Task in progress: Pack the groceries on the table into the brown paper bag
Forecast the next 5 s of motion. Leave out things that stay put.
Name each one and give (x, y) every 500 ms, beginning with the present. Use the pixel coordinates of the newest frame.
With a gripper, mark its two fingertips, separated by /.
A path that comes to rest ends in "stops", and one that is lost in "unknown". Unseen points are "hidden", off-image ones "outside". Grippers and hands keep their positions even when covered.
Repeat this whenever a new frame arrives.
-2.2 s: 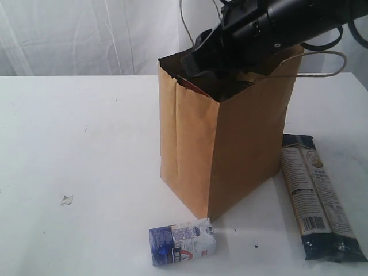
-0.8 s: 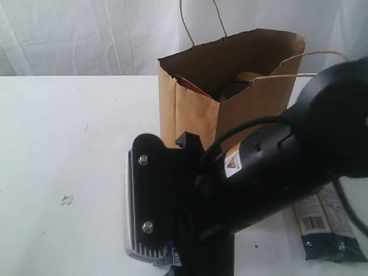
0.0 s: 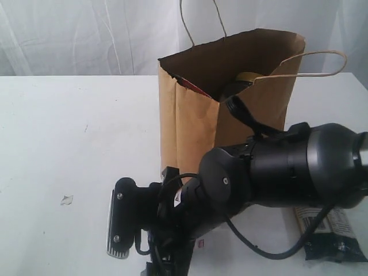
small blue and white packet: (182, 242) (182, 242) (182, 240) (143, 142) (171, 86) (219, 46) (227, 44) (216, 76) (207, 101) stops
black robot gripper: (175, 275)/(173, 224) (178, 274)/(174, 225) (179, 272)/(178, 226) (145, 193)/(144, 128) (168, 112)/(170, 66) (206, 35)/(213, 20) (211, 27)/(219, 16) (209, 36)/(220, 18) (225, 40)/(239, 20) (270, 39)/(282, 24) (316, 38)/(325, 28)

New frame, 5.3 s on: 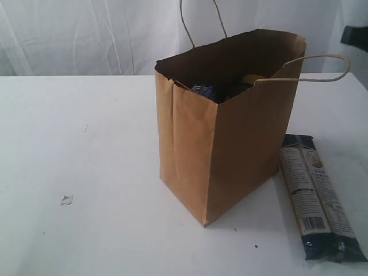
long spaghetti packet: (317, 195) (317, 195) (317, 195) (317, 195) (317, 195) (317, 195) (317, 195) (317, 196) (323, 189) (343, 149) (353, 90)
black robot gripper: (343, 37)/(351, 30) outside (361, 150)/(346, 122) (305, 147)/(304, 128) (288, 154)/(294, 133) (284, 157)/(288, 137) (281, 158)/(283, 139) (276, 161)/(278, 142) (286, 148)/(286, 135) (327, 108)/(324, 90) (347, 83)/(345, 63)

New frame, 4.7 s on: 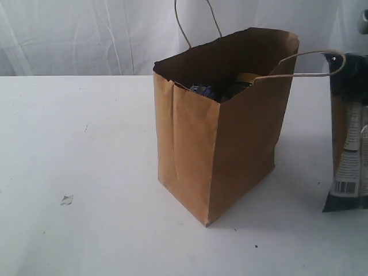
long spaghetti packet: (351, 133) (353, 56) (354, 6) hidden (258, 16) (260, 41) (260, 44) (254, 44) (246, 49) (241, 50) (236, 50)
black robot gripper: (343, 92)/(339, 72) outside outside outside outside (251, 6)/(248, 0) outside outside (229, 10)/(232, 3) (227, 19)/(230, 9) (227, 22)/(232, 12)

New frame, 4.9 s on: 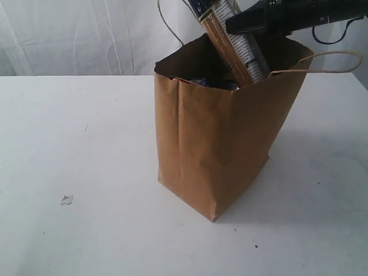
long spaghetti packet: (237, 50) (231, 52) (227, 53) stops
black robot gripper: (227, 26)/(231, 15) (230, 7)/(238, 1) (253, 0)/(262, 0) outside outside outside outside outside outside outside outside

